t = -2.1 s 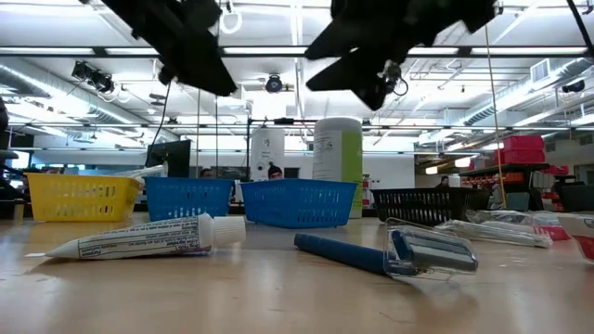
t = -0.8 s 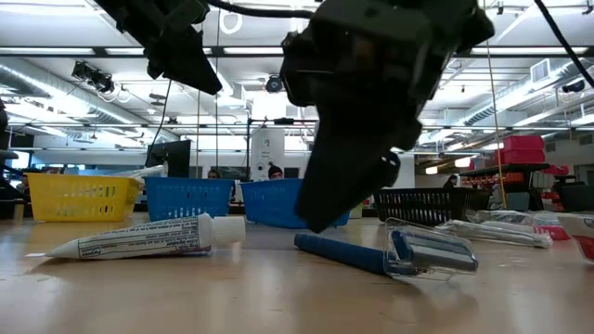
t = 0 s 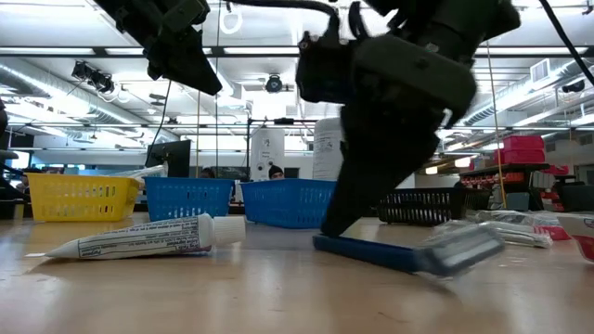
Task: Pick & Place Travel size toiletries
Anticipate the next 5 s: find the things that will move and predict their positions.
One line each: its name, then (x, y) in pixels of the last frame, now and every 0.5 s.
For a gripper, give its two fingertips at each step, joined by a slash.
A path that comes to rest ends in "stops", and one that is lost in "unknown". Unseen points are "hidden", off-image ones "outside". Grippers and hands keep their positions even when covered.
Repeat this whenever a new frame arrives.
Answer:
blue razor with clear cap: (412, 250) (395, 240) (407, 238) (394, 223) (312, 124) (282, 172) hidden hidden hidden hidden hidden
red and white toothpaste tube: (581, 236) (581, 236) (581, 236) (581, 236) (581, 236) (581, 236) (581, 236) (581, 236) (581, 236) (581, 236) (577, 249)
robot's right gripper: (333, 235)/(335, 233) (333, 186)/(338, 195) (345, 246)/(348, 241) (327, 219)/(328, 219) (283, 113)/(285, 114) (269, 168)/(273, 168) (266, 155)/(277, 155) (371, 154)/(362, 166) outside outside outside

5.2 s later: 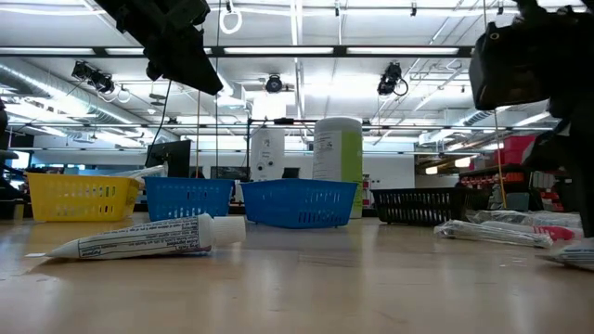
red and white toothpaste tube: (575, 254) (432, 95) (404, 107) hidden hidden hidden hidden hidden hidden hidden hidden
red toothbrush in clear wrapper: (536, 225) (536, 225) (536, 225) (536, 225) (536, 225) (536, 225) (527, 214) (510, 196) (449, 143) (388, 91) (339, 49)
robot's left gripper: (216, 92)/(221, 89) (216, 92)/(221, 88) (217, 92)/(221, 88) (216, 92)/(221, 88) (216, 91)/(221, 88) (216, 91)/(221, 88) (218, 90)/(223, 85) (220, 88)/(225, 84) (233, 74)/(238, 66) (292, 49)/(295, 39) (334, 58)/(340, 37)
robot's right gripper: outside (405, 100)/(406, 101) (404, 144)/(405, 143) (420, 196)/(423, 193) (401, 169)/(410, 167) (507, 192)/(516, 197) (536, 238)/(545, 239) (499, 206)/(500, 207) (336, 31)/(336, 34) (321, 35)/(321, 38) (322, 39)/(323, 42)

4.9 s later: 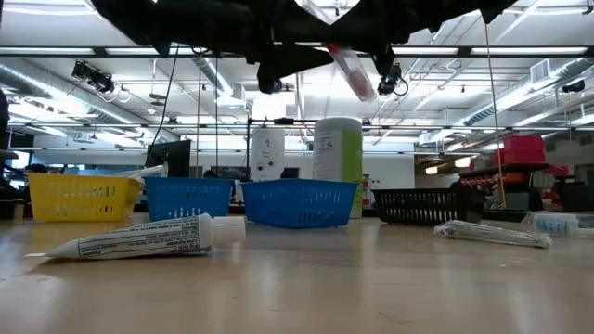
red toothbrush in clear wrapper: (339, 49) (339, 50) (335, 62) (254, 78) (142, 113) (94, 153) (121, 173) stops
robot's left gripper: (332, 58)/(337, 37) (335, 56)/(339, 41) (334, 61)/(335, 59) (280, 80)/(281, 77) (120, 117)/(122, 116) (85, 164)/(88, 164) (100, 164)/(111, 164) (167, 133)/(176, 130) (238, 106)/(242, 96) (267, 129)/(269, 116) (272, 129)/(273, 115)
robot's right gripper: (322, 40)/(323, 42) (322, 38)/(322, 40) (324, 47)/(324, 52) (331, 64)/(333, 75) (332, 67)/(335, 78) (333, 69)/(335, 78) (335, 70)/(336, 80) (335, 70)/(336, 80) (335, 71)/(336, 80) (335, 71)/(336, 80) (391, 113)/(392, 127)

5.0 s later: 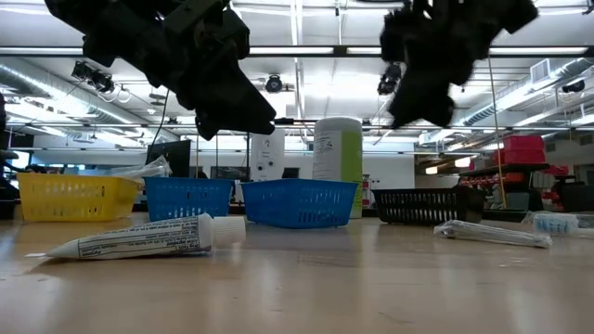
clear packet of cotton swabs: (493, 234) (489, 232) (459, 230) (417, 208) (368, 159) (318, 109) (307, 110) (308, 113) (282, 123) (237, 140) (192, 157)
robot's left gripper: (272, 129)/(273, 115) (274, 126)/(275, 113) (274, 126)/(275, 113) (279, 114)/(276, 102) (286, 101)/(278, 92) (288, 103)/(279, 96) (287, 101)/(280, 97) (285, 100)/(282, 98) (280, 111)/(278, 110) (254, 107)/(253, 106) (175, 145)/(174, 146)
robot's right gripper: (391, 113)/(392, 127) (472, 218)/(469, 226) (447, 252)/(446, 248) (383, 211)/(383, 212) (307, 128)/(307, 136) (294, 95)/(294, 104) (288, 106)/(288, 115) (289, 104)/(289, 113) (286, 102)/(287, 119) (297, 78)/(297, 97) (314, 81)/(313, 93)

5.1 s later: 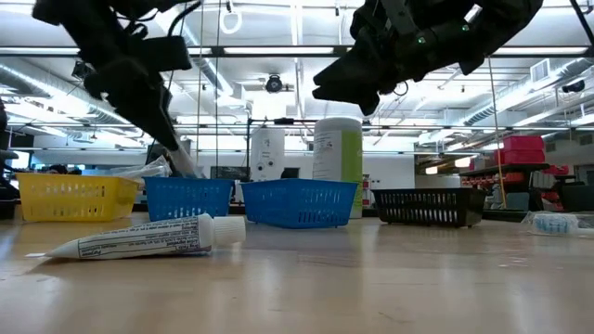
clear packet of cotton swabs: (183, 161) (185, 174) hidden hidden hidden hidden hidden hidden hidden hidden hidden
robot's left gripper: (177, 147)/(176, 147) (184, 169)/(183, 169) (211, 164)/(211, 167) (261, 110)/(260, 102) (251, 96)/(247, 83) (242, 88)/(234, 73) (241, 86)/(232, 72) (244, 90)/(239, 77) (232, 134)/(223, 122) (198, 130)/(177, 101) (145, 244)/(101, 243)
robot's right gripper: (314, 82)/(313, 94) (314, 82)/(313, 94) (314, 83)/(313, 94) (317, 90)/(316, 100) (318, 92)/(317, 102) (318, 92)/(317, 102) (318, 92)/(317, 102) (318, 92)/(317, 102) (319, 93)/(318, 103) (320, 96)/(319, 106) (323, 97)/(322, 107)

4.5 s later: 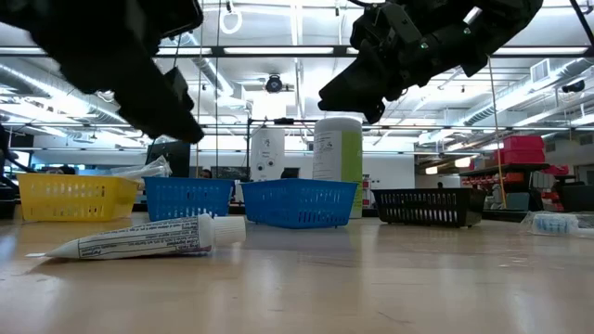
white toothpaste tube with black text: (148, 238) (148, 238) (199, 218) (266, 159) (301, 113) (303, 114) (334, 122) (412, 143) (432, 173) hidden hidden
robot's left gripper: (198, 130)/(177, 101) (145, 244)/(101, 243) (169, 251)/(157, 254) (272, 136)/(276, 135) (295, 120)/(299, 119) (298, 120)/(302, 120) (297, 122)/(303, 121) (293, 129)/(300, 127) (292, 132)/(300, 130) stops
robot's right gripper: (320, 96)/(319, 106) (323, 97)/(322, 107) (319, 95)/(319, 107) (327, 95)/(321, 107) (323, 98)/(319, 109) (319, 102)/(318, 107) (324, 112)/(323, 116) (412, 124)/(415, 125) (432, 164)/(436, 163) (412, 147)/(421, 147) (488, 106)/(485, 119)

